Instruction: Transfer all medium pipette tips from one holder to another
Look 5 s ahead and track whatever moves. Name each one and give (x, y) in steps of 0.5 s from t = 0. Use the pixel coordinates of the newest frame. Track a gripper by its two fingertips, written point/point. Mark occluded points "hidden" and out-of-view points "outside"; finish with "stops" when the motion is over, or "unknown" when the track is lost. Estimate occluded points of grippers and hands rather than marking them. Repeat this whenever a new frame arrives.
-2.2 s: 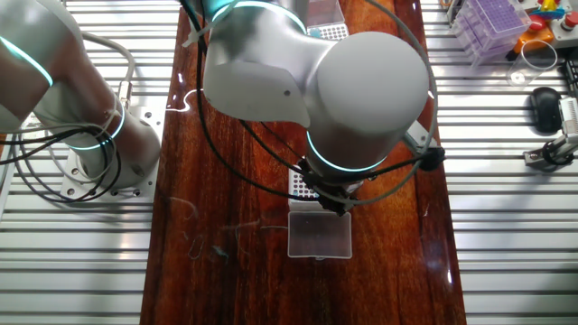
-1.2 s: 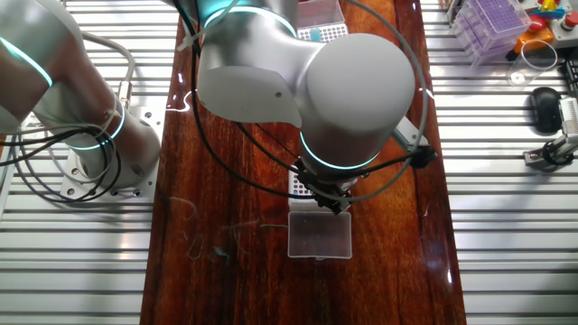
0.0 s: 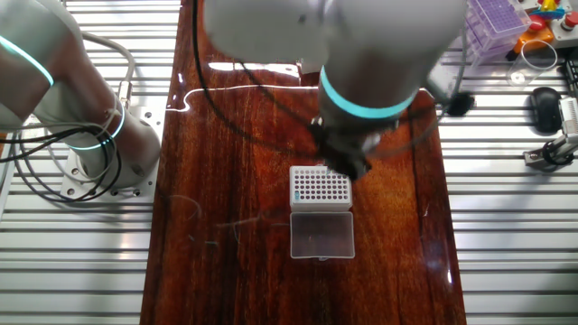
blue pipette tip: (329, 172) (335, 122) (333, 80) (329, 63) (326, 44) (325, 32) (322, 34) (320, 37) (320, 38) (321, 41) (322, 44)
gripper: (333, 157)/(334, 159) (337, 107)/(338, 109) (336, 72)/(337, 74) (332, 68)/(333, 70) (329, 32)/(330, 33) (327, 23)/(328, 25) (326, 28)/(327, 29) (324, 28)/(325, 30) (324, 30)/(325, 32) (325, 35)/(326, 36) (325, 38)/(329, 45)

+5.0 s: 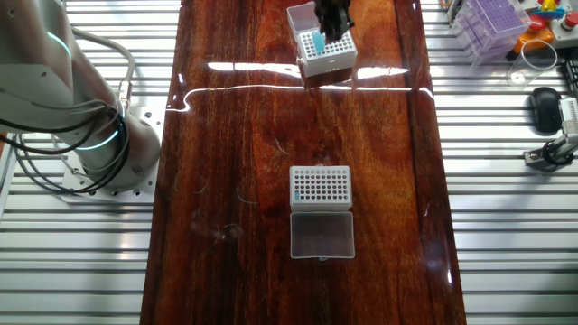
gripper: (325, 36)/(329, 43) (320, 65)/(325, 72) (302, 94)/(308, 101) (305, 97)/(310, 104) (300, 141)/(305, 150) (296, 170)/(302, 178) (300, 178)/(307, 186) (303, 189)/(309, 197) (297, 190)/(302, 198) stops

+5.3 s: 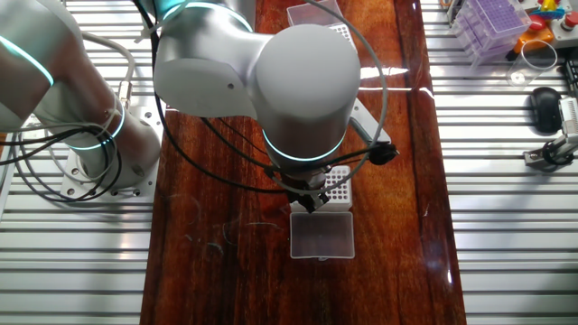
blue pipette tip: hidden hidden hidden hidden hidden hidden (305, 184) (308, 140) (309, 98) (309, 89) (311, 89)
gripper: (297, 193)/(300, 198) (297, 193)/(300, 198) (297, 193)/(300, 198) (301, 190)/(303, 192) (302, 175)/(303, 177) (302, 174)/(303, 177) (304, 168)/(306, 171) (312, 127)/(313, 129) (313, 83)/(314, 86) stops

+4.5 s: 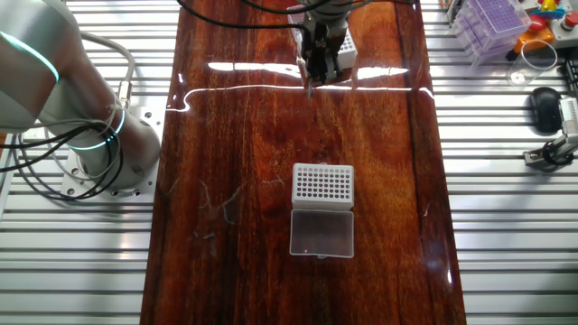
blue pipette tip: (309, 89) (311, 89) (321, 55) (329, 38) (331, 39) (326, 42) (324, 45) (322, 47) (322, 48) hidden hidden
gripper: (313, 79)/(314, 82) (315, 79)/(316, 81) (324, 46)/(325, 48) (334, 28)/(335, 30) (335, 30)/(336, 32) (331, 34)/(332, 36) (328, 36)/(329, 38) (325, 38)/(327, 40) (324, 36)/(328, 43) (318, 65)/(323, 72) (306, 101)/(312, 108)

